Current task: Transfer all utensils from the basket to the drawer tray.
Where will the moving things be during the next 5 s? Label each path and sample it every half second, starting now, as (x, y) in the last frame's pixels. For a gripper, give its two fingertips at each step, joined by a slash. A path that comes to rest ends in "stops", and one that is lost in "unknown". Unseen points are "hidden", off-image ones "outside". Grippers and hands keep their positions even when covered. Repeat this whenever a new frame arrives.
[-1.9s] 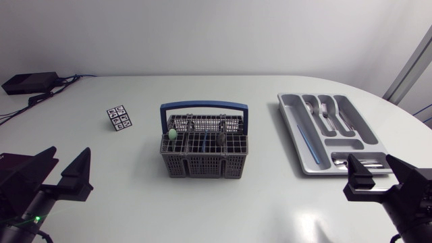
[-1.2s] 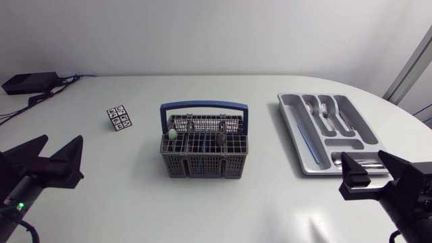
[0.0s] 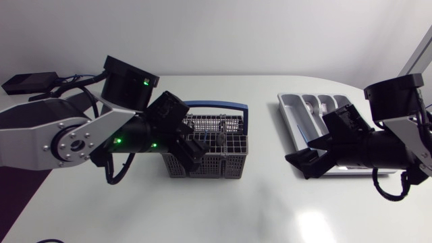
blue chopstick: (205, 148) (205, 148) (204, 145) (202, 120) (209, 102) (231, 117) (237, 118) (261, 120) (305, 126) (311, 133) (307, 141)
robot's left gripper: (190, 132)/(208, 150) (199, 135)/(209, 145) (205, 140)/(206, 141) (201, 121)/(201, 121) (205, 78)/(205, 79) (229, 95)/(229, 95) (233, 94)/(234, 94) (212, 63)/(230, 60) (157, 68)/(177, 72) (147, 115)/(167, 131) (146, 125)/(165, 147)
robot's right gripper: (280, 158)/(304, 144) (277, 160)/(300, 146) (276, 160)/(299, 145) (278, 158)/(301, 142) (269, 151)/(292, 129) (227, 148)/(245, 125) (227, 138)/(230, 134) (241, 146)/(242, 146) (302, 130)/(303, 130) (304, 139)/(306, 139) (287, 122)/(305, 119)

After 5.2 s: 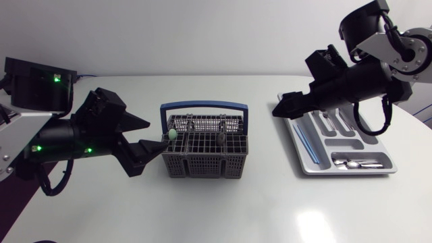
small metal spoon: (221, 150) (221, 150) (221, 150) (220, 150) (219, 147) (229, 137) (255, 122) (280, 107) (328, 120) (367, 139) (381, 148)
robot's left gripper: (146, 127)/(166, 149) (150, 127)/(169, 149) (151, 124)/(171, 143) (153, 129)/(170, 144) (155, 124)/(171, 137) (155, 127)/(171, 140) (155, 127)/(171, 140) (155, 130)/(170, 143) (157, 130)/(172, 142) (161, 128)/(175, 136) (169, 130)/(179, 137)
robot's right gripper: (268, 114)/(287, 109) (228, 139)/(247, 131) (213, 144)/(228, 139) (211, 142)/(216, 140) (211, 138)/(212, 138) (214, 133)/(214, 133) (218, 123)/(218, 123) (244, 105)/(244, 105) (333, 119)/(333, 119) (365, 133)/(366, 132) (378, 143)/(379, 142)

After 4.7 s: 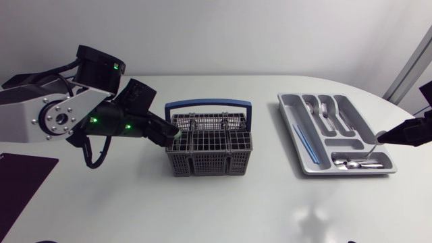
small metal spoon: (376, 144) (384, 150) (369, 159) (359, 163) (360, 164) (360, 164) (360, 164) (360, 164) hidden hidden hidden
green plastic spoon: (180, 146) (180, 146) hidden (180, 146) (181, 143) (178, 133) (172, 120) (185, 129) (217, 163) (225, 174) (237, 178)
robot's left gripper: (164, 126)/(176, 134) (168, 131)/(178, 137) (173, 136)/(182, 142) (176, 138)/(181, 141) (177, 138)/(178, 138) (175, 131)/(175, 131) (167, 116)/(167, 116) (175, 117)/(175, 118) (209, 156)/(209, 157) (216, 164)/(216, 165) (212, 149)/(216, 163)
robot's right gripper: (373, 138)/(373, 137) (382, 144)/(383, 144) (371, 152)/(373, 152) (346, 155)/(369, 144) (333, 153)/(358, 138) (324, 154)/(347, 137) (312, 152)/(334, 131) (282, 154)/(298, 123) (234, 194)/(241, 151) (220, 190)/(222, 173) (219, 187)/(219, 187)

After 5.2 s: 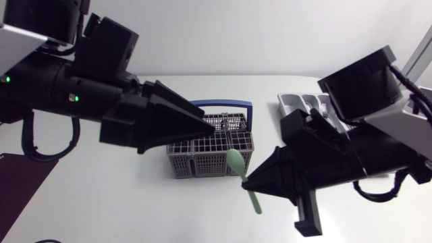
green plastic spoon: (245, 181) (330, 158) (360, 152) hidden hidden (364, 163) (364, 163) (364, 163) hidden hidden hidden
robot's left gripper: (200, 118)/(211, 137) (164, 102)/(184, 117) (149, 115)/(170, 130) (142, 123)/(163, 139) (133, 133)/(155, 147) (133, 139)/(155, 153) (140, 143)/(161, 156) (138, 142)/(159, 156) (136, 142)/(157, 156) (133, 141)/(155, 154) (125, 138)/(148, 152)
robot's right gripper: (237, 188)/(237, 188) (326, 157)/(326, 157) (360, 152)/(360, 152) (359, 163)/(362, 155) (357, 155)/(375, 129) (291, 156)/(310, 131) (252, 158)/(271, 137) (242, 159)/(261, 137) (236, 162)/(255, 138) (229, 170)/(246, 144) (245, 169)/(263, 144)

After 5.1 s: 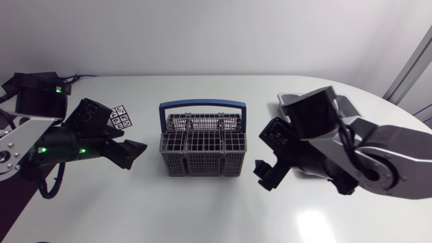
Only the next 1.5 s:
robot's left gripper: (120, 136)/(145, 150) (89, 124)/(120, 140) (70, 134)/(106, 150) (59, 150)/(97, 156)
robot's right gripper: (252, 163)/(272, 137) (312, 130)/(349, 109) (335, 137)/(379, 126) (336, 148)/(375, 146)

